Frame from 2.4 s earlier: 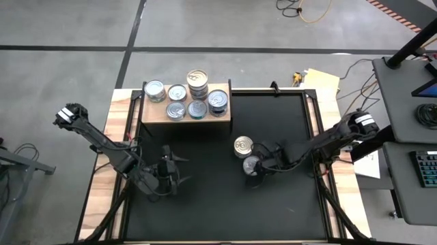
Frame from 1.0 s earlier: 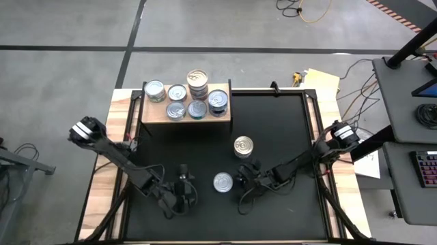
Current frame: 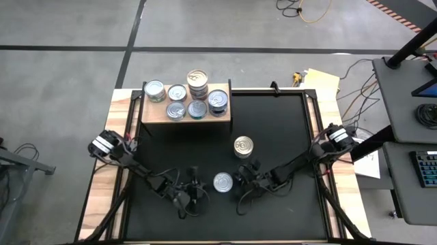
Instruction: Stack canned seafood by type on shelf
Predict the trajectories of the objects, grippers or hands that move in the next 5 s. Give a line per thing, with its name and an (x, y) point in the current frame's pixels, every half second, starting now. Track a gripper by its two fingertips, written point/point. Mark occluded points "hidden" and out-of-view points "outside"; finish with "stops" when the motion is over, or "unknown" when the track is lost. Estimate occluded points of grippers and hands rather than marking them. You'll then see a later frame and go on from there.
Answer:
short blue-labeled can: (223, 182) (217, 180) (217, 180) (217, 178) (217, 177) (216, 174) (216, 171) (216, 171) (216, 171) (214, 172) (213, 173)
left gripper: (207, 184)/(204, 198) (208, 174)/(208, 190) (204, 180)/(203, 195) (205, 180)/(203, 195) (204, 177)/(202, 193) (202, 175)/(201, 191) (201, 174)/(199, 191) (203, 174)/(202, 190) (205, 174)/(202, 189) (204, 172)/(201, 187) (199, 169)/(196, 185)
right gripper: (232, 176)/(234, 180) (228, 188)/(229, 191) (228, 178)/(229, 182) (228, 178)/(229, 182) (227, 183)/(229, 186) (225, 184)/(227, 187) (223, 184)/(224, 187) (222, 176)/(224, 179) (222, 172)/(223, 175) (221, 174)/(223, 177) (225, 174)/(226, 178)

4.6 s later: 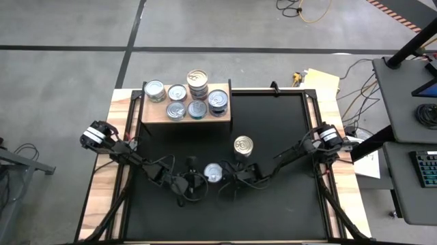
short blue-labeled can: (213, 173) (213, 174) (213, 174) (213, 174) (214, 173) (214, 173) (213, 173) (211, 171) (208, 167) stops
left gripper: (203, 171)/(200, 186) (198, 169)/(195, 184) (195, 167)/(193, 183) (193, 168)/(192, 181) (200, 173)/(200, 178) stops
right gripper: (221, 175)/(223, 178) (226, 174)/(227, 178) (225, 175)/(226, 178) (225, 175)/(226, 178) (225, 175)/(226, 178) (222, 174)/(225, 178) (217, 175)/(223, 178) (212, 172)/(217, 176) (208, 166)/(211, 172) stops

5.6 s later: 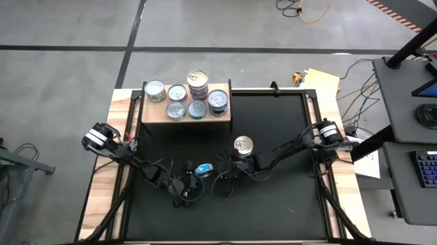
short blue-labeled can: (204, 170) (203, 171) (203, 169) (205, 167) (208, 167) (217, 175) (226, 191) (227, 186) (226, 181) (224, 180) (221, 178)
left gripper: (199, 176)/(199, 178) (197, 176)/(198, 178) (198, 175)/(199, 178) (200, 174)/(202, 176) (202, 181)/(204, 186) (193, 185)/(193, 196) (188, 181)/(182, 193) (193, 197)/(186, 203) (212, 208)/(206, 207) (209, 191)/(204, 193) (207, 176)/(203, 181)
right gripper: (212, 164)/(215, 171) (206, 165)/(210, 173) (205, 165)/(208, 173) (205, 163)/(209, 171) (209, 163)/(212, 171) (218, 172)/(222, 176) (229, 190)/(231, 185) (230, 189)/(232, 183) (229, 184)/(230, 178) (226, 182)/(229, 180) (223, 179)/(226, 181)

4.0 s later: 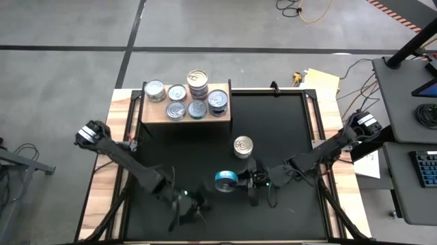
short blue-labeled can: (226, 181) (224, 180) (221, 178) (216, 175) (214, 172) (210, 171) (207, 168) (204, 165) (195, 157) (184, 144) (176, 137)
left gripper: (212, 208)/(206, 207) (209, 191)/(204, 193) (207, 176)/(203, 181) (209, 173)/(204, 179) (206, 171)/(202, 177) (206, 170)/(203, 175) (204, 167)/(201, 172) (202, 164)/(199, 169) (193, 156)/(191, 162) (182, 143)/(179, 149) (174, 135)/(172, 141)
right gripper: (229, 184)/(230, 178) (226, 182)/(229, 180) (223, 179)/(226, 181) (218, 176)/(221, 178) (216, 173)/(219, 176) (213, 173)/(217, 176) (213, 176)/(218, 178) (213, 179)/(219, 181) (214, 181)/(220, 182) (216, 176)/(220, 175) (226, 147)/(232, 160)

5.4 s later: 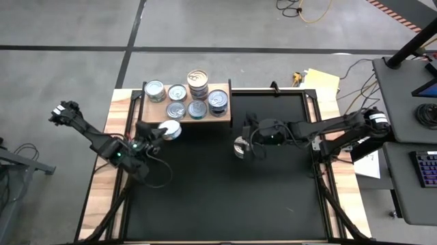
short blue-labeled can: (169, 130) (165, 128) (173, 143) (168, 140) (163, 133) (159, 128) (158, 123) (158, 121) (157, 119) stops
left gripper: (167, 129)/(165, 135) (163, 127)/(161, 133) (172, 141)/(169, 146) (166, 139)/(165, 145) (158, 132)/(160, 138) (156, 127)/(159, 133) (156, 122)/(159, 128) (155, 121)/(158, 127) (153, 118)/(158, 124) stops

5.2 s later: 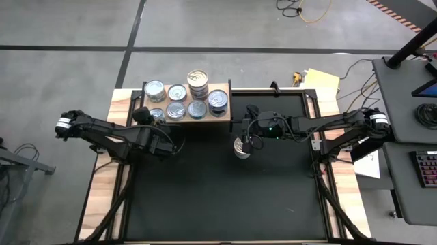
left gripper: (152, 116)/(156, 122) (153, 116)/(157, 123) (154, 116)/(157, 123) (154, 115)/(157, 123) (154, 114)/(157, 122) (153, 113)/(156, 120) (154, 111)/(157, 120) (155, 108)/(158, 121) (155, 109)/(158, 123) (157, 108)/(158, 124) (158, 107)/(158, 124)

